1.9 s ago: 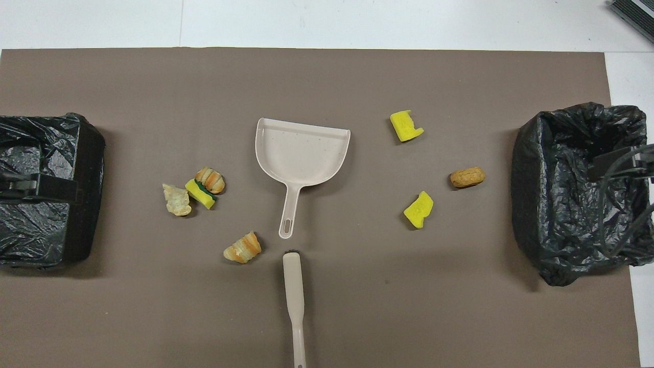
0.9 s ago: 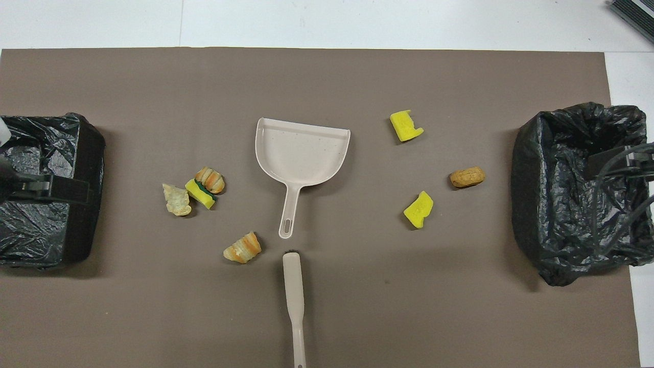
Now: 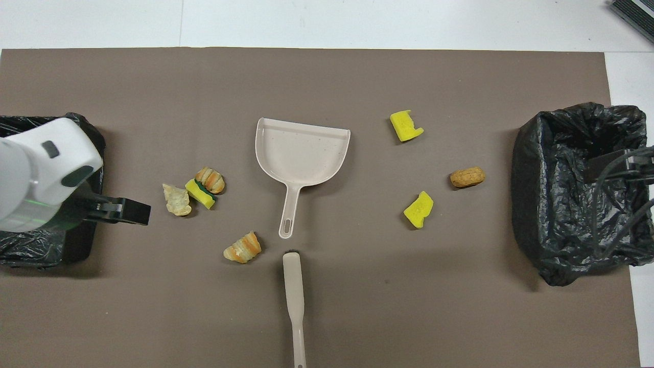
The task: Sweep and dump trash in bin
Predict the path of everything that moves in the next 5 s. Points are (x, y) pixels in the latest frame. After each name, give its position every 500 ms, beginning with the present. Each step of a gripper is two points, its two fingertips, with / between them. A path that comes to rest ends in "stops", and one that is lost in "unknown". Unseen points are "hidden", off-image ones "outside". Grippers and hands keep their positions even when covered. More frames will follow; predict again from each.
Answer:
beige dustpan: (301, 164) (301, 164) (301, 164) (301, 164) (301, 164) (301, 164) (301, 164) (301, 164) (303, 164) (317, 156) (327, 140)
beige hand brush: (295, 312) (295, 312) (295, 312) (295, 312) (295, 312) (295, 312) (295, 312) (295, 312) (295, 312) (290, 314) (267, 301)
robot's left gripper: (141, 216)/(87, 212) (225, 253)/(173, 250) (282, 295)/(234, 292) (313, 325)/(272, 324) (312, 328)/(272, 328) (312, 335)/(273, 335) (303, 335)/(279, 335) (297, 335)/(286, 335) (297, 335)/(286, 335) (295, 335)/(285, 335) (276, 326)/(265, 326)
robot's right gripper: (646, 175)/(588, 175) (645, 176)/(587, 175) (640, 176)/(583, 177) (582, 165)/(528, 166) (463, 159)/(415, 159) (379, 175)/(335, 173) (318, 193)/(283, 188) (301, 204)/(275, 200) (303, 209)/(283, 206) (313, 201)/(301, 200) (361, 181)/(347, 185)

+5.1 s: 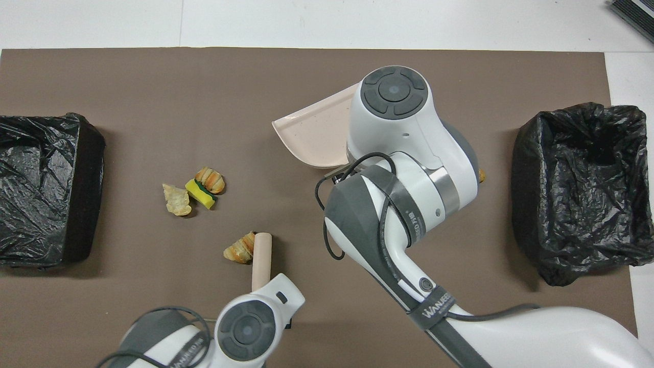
beige dustpan: (329, 135) (322, 164) (329, 196) (326, 213) (319, 213) (316, 211) (316, 209) (317, 210) (312, 222) (308, 230) (309, 229)
beige hand brush: (260, 296) (205, 243) (162, 187) (161, 185) (188, 205) (241, 232) (257, 236) (192, 225) (149, 241) (174, 262) (239, 277)
pale bread piece: (177, 199) (177, 199) (177, 199) (177, 199) hidden (182, 213) (182, 213) (182, 213) (182, 213) (194, 209) (233, 206)
round striped bread piece: (211, 181) (211, 181) (211, 181) (211, 181) (219, 181) (267, 195) (303, 203) (312, 205) (308, 215) (303, 222) (304, 222)
yellow-green sponge piece: (200, 193) (200, 193) (200, 193) (200, 193) (215, 202) (283, 226) (318, 224) (323, 218) (319, 227) (314, 234) (316, 234)
striped croissant piece: (242, 248) (240, 244) (240, 244) (240, 244) (240, 244) hidden (250, 254) (250, 254) (250, 254) (249, 254) (257, 255)
robot's left gripper: (265, 318)/(254, 318) (196, 264)/(183, 263) (145, 200)/(133, 200) (164, 207)/(153, 206) (196, 225)/(185, 225) (247, 253)/(236, 252) (282, 263)/(271, 263) (199, 236)/(188, 240) (151, 260)/(140, 264) (182, 280)/(171, 283) (252, 295)/(241, 297)
robot's right gripper: (370, 179)/(358, 185) (376, 193)/(368, 204) (386, 198)/(384, 211) (382, 204)/(382, 217) (370, 208)/(370, 221) (366, 207)/(364, 220) (366, 207)/(365, 220) (369, 202)/(368, 215) (365, 206)/(366, 219) (360, 215)/(361, 228) (362, 215)/(363, 228)

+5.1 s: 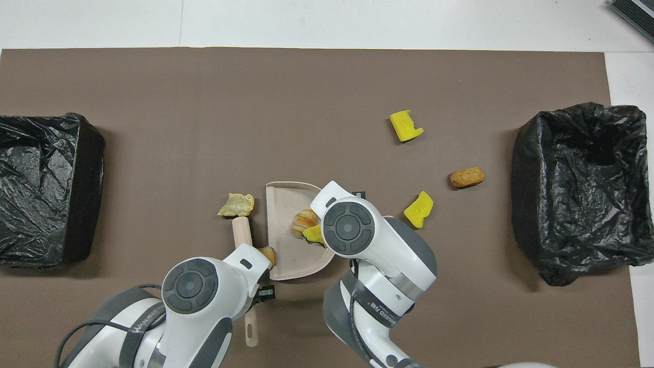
beige dustpan: (309, 229) (315, 220) (340, 206) (341, 208) (334, 215) (328, 213) (326, 206) (334, 188) (355, 175) (429, 161) (537, 154)
beige hand brush: (246, 278) (279, 278) (228, 231) (193, 213) (219, 234) (273, 259) (289, 257) (279, 247) (273, 261) (298, 288) (305, 294)
pale bread piece: (237, 205) (237, 205) (237, 205) (237, 205) (243, 203) (291, 221) (306, 218) (308, 201) (327, 190) (402, 181) (515, 175)
round striped bread piece: (305, 222) (311, 215) (335, 200) (335, 203) (328, 209) (327, 206) (327, 196) (338, 176) (357, 164) (425, 150) (532, 143)
yellow-green sponge piece: (316, 234) (323, 228) (347, 214) (346, 215) (339, 220) hidden hidden (349, 188) (369, 179) (442, 164) (553, 156)
striped croissant piece: (259, 256) (268, 252) (264, 219) (264, 215) (264, 214) (305, 224) (322, 219) (323, 201) (345, 190) (424, 179) (540, 171)
robot's left gripper: (256, 296)/(246, 298) (290, 298)/(279, 299) (242, 251)/(231, 254) (199, 231)/(188, 233) (228, 253)/(217, 254) (289, 281)/(278, 282) (299, 278)/(288, 279) (290, 266)/(279, 268) (276, 274)/(265, 277) (310, 311)/(299, 313) (313, 310)/(303, 313)
robot's right gripper: (362, 215)/(363, 228) (370, 210)/(370, 223) (395, 198)/(395, 211) (394, 198)/(394, 211) (387, 201)/(388, 214) (383, 199)/(383, 212) (380, 196)/(380, 209) (392, 181)/(391, 193) (410, 169)/(410, 182) (484, 147)/(485, 161) (604, 138)/(606, 153)

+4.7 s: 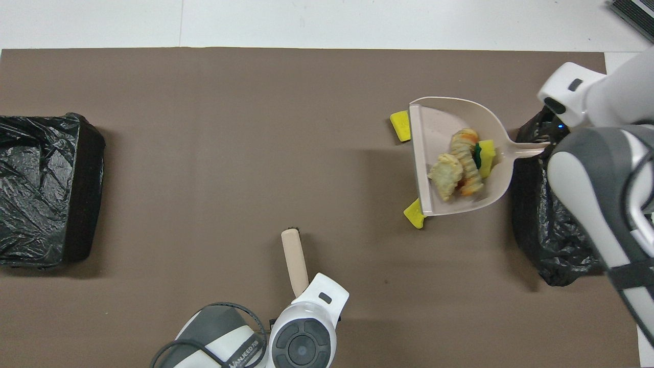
beige dustpan: (470, 154) (591, 154) (653, 179) (653, 193) (653, 204) (611, 191) (511, 170) (425, 154) (367, 145) (325, 146) (319, 147)
pale bread piece: (446, 175) (570, 175) (633, 202) (597, 217) (565, 231) (565, 231) (565, 231) hidden (565, 231) stops
round striped bread piece: (465, 143) (586, 143) (653, 170) (620, 192) (591, 212) stops
yellow-green sponge piece: (484, 157) (607, 154) hidden hidden (625, 210) (615, 215) stops
striped croissant piece: (469, 172) (596, 171) (652, 195) (618, 222) (587, 246) stops
robot's left gripper: (311, 312)/(301, 314) (315, 313)/(304, 315) (313, 315)/(302, 317) (312, 315)/(301, 316) (313, 275)/(276, 283) (244, 225)/(201, 233) (163, 200)/(116, 207) (117, 190)/(61, 195) (93, 178)/(37, 183) stops
robot's right gripper: (536, 140)/(538, 155) outside outside outside outside outside (585, 183)/(579, 197) (467, 201)/(456, 209) (396, 200)/(383, 204) (333, 199)/(320, 199) (337, 188)/(307, 189)

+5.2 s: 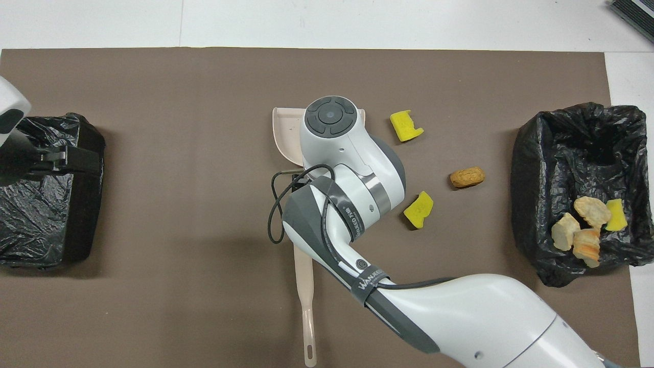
beige dustpan: (319, 147) (319, 147) (319, 147) (319, 147) (319, 147) (315, 146) (313, 132) (285, 116) (291, 177) (287, 199) (288, 201)
beige hand brush: (306, 296) (306, 296) (306, 296) (309, 296) (318, 296) (359, 281) (437, 240) (498, 218) (496, 218) (436, 223) (376, 217)
yellow sponge piece: (418, 210) (418, 210) (418, 210) (418, 210) (418, 210) (418, 210) (418, 210) (418, 210) (418, 210) (411, 212) (356, 224)
brown nugget: (467, 178) (467, 178) (467, 178) (467, 178) (467, 178) (467, 178) (467, 178) (467, 178) (466, 178) (402, 186) (348, 197)
robot's left gripper: (95, 167)/(39, 172) (160, 127)/(111, 132) (268, 120)/(226, 131) (319, 165)/(280, 172) (332, 186)/(295, 190) (321, 184)/(304, 186) (308, 174)/(295, 171) (250, 156)/(240, 145) (240, 193)/(236, 179) (235, 214)/(233, 200) (236, 218)/(234, 205)
robot's right gripper: (347, 195)/(308, 196) (337, 244)/(296, 247) (327, 303)/(290, 306) (323, 313)/(300, 315) (314, 317)/(304, 318) (360, 305)/(348, 303) (437, 258)/(426, 255) (505, 236)/(494, 235) (502, 232)/(491, 232) (443, 235)/(433, 237) (379, 239)/(370, 242)

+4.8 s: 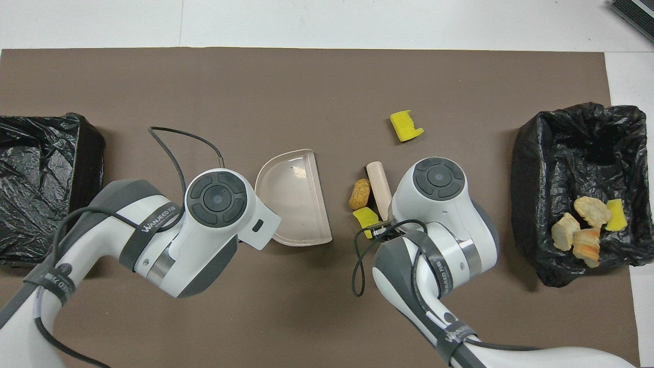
beige dustpan: (287, 200) (289, 203) (295, 203) (306, 198) (312, 195) (312, 198) (308, 191) (296, 170) (271, 145) (185, 122) (70, 123)
beige hand brush: (389, 220) (354, 212) (384, 186) (449, 151) (434, 146) (387, 181) (357, 202) (379, 208) (400, 218) (362, 261) (324, 290)
notched yellow sponge piece: (406, 126) (406, 126) (406, 126) (406, 126) (388, 134) (346, 170) (318, 185) (313, 167) (299, 141) (213, 114) (96, 116)
yellow sponge piece: (368, 221) (337, 230) (327, 231) (340, 221) (347, 215) (347, 216) (332, 215) (319, 189) (298, 157) (215, 131) (98, 134)
brown nugget: (360, 194) (328, 201) (317, 202) (326, 194) (332, 190) (326, 197) (305, 205) (292, 189) (270, 166) (188, 145) (72, 149)
robot's left gripper: (235, 215)/(233, 201) (239, 221)/(236, 208) (242, 223)/(239, 210) (259, 222)/(253, 210) (269, 224)/(263, 213) (269, 227)/(262, 215) (267, 222)/(260, 210) (259, 204)/(251, 193) (238, 183)/(229, 174) (149, 168)/(137, 160) (16, 175)/(4, 165)
robot's right gripper: (401, 233)/(391, 235) (347, 240)/(337, 242) (381, 206)/(371, 207) (482, 170)/(473, 173) (442, 154)/(434, 160) (397, 191)/(390, 197) (372, 217)/(364, 223) (429, 206)/(420, 211) (414, 233)/(404, 236) (370, 284)/(359, 285) (330, 309)/(320, 310)

